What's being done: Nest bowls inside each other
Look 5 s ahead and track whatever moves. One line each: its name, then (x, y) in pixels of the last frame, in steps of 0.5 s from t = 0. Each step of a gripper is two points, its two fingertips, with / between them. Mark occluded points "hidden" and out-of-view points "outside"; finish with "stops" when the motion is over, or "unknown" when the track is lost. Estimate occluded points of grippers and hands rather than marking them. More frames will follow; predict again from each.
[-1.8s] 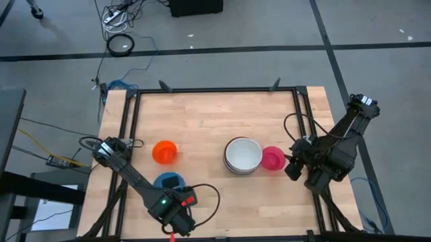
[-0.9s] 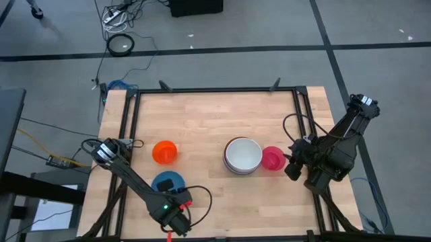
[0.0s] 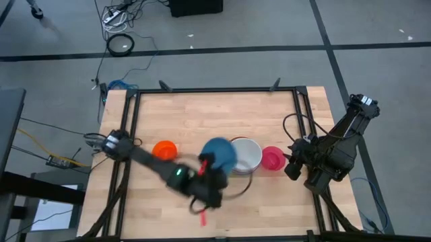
blue bowl: (218, 156) (234, 151) (243, 155) stops
pink bowl: (273, 159) (273, 159) (273, 159) (273, 159) (273, 159) (273, 159) (273, 159) (273, 159) (278, 157) (277, 149) (262, 147)
robot's left gripper: (224, 175)/(224, 175) (238, 167)/(238, 169) (239, 170)/(239, 174) (241, 170)/(241, 174) (232, 164)/(232, 168) (204, 153)/(205, 158) (194, 146)/(196, 149) (170, 146)/(172, 148) (169, 149)/(170, 151) stops
robot's right gripper: (284, 154)/(288, 148) (285, 154)/(289, 148) (285, 156)/(289, 150) (285, 156)/(289, 150) (291, 159)/(296, 153) (280, 173)/(283, 167) (278, 172)/(279, 165) (277, 175)/(278, 168) (278, 170)/(279, 165) (278, 160)/(278, 160) (260, 161)/(260, 160)

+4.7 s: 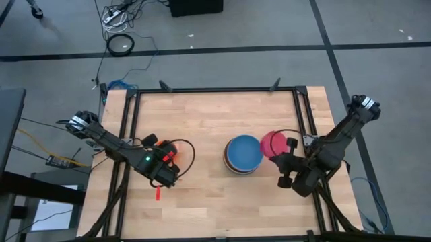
pink bowl: (274, 145) (255, 149) (245, 154) stops
orange bowl: (164, 153) (164, 153) (164, 153) (164, 153) (165, 154) (180, 151) (215, 141) (236, 143) (241, 151) (243, 152) (245, 153)
robot's left gripper: (169, 149)/(170, 151) (165, 149)/(166, 151) (161, 150)/(163, 152) (167, 162)/(168, 167) (165, 166)/(166, 170) (185, 165)/(185, 165) (221, 155)/(221, 155) (239, 158)/(239, 158) (242, 162)/(242, 164) (243, 162)/(243, 168) (237, 158)/(235, 166)
robot's right gripper: (270, 158)/(271, 158) (252, 163)/(252, 163) (246, 169)/(246, 162) (250, 165)/(251, 155) (251, 165)/(251, 155) (252, 161)/(254, 151) (260, 156)/(263, 147) (267, 161)/(271, 152) (269, 163)/(272, 155) (269, 164)/(272, 155) (266, 180)/(266, 170)

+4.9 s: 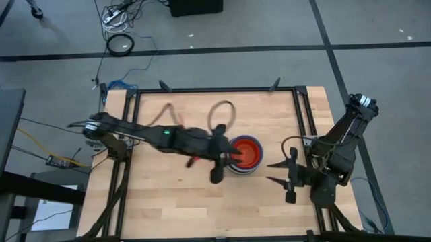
robot's left gripper: (242, 155)/(242, 162) (206, 126)/(205, 136) (169, 110)/(168, 117) (173, 128)/(172, 135) (175, 137)/(174, 143) (169, 134)/(168, 140) (154, 126)/(153, 133) (158, 132)/(157, 138) (164, 135)/(164, 141) stops
robot's right gripper: (267, 176)/(268, 166) (254, 164)/(250, 151) (296, 117)/(292, 105) (286, 136)/(282, 126) (272, 146)/(269, 138) (271, 146)/(268, 138) (287, 138)/(285, 128) (285, 138)/(283, 130) (272, 144)/(270, 136) (268, 142)/(268, 134) (268, 142)/(268, 134)

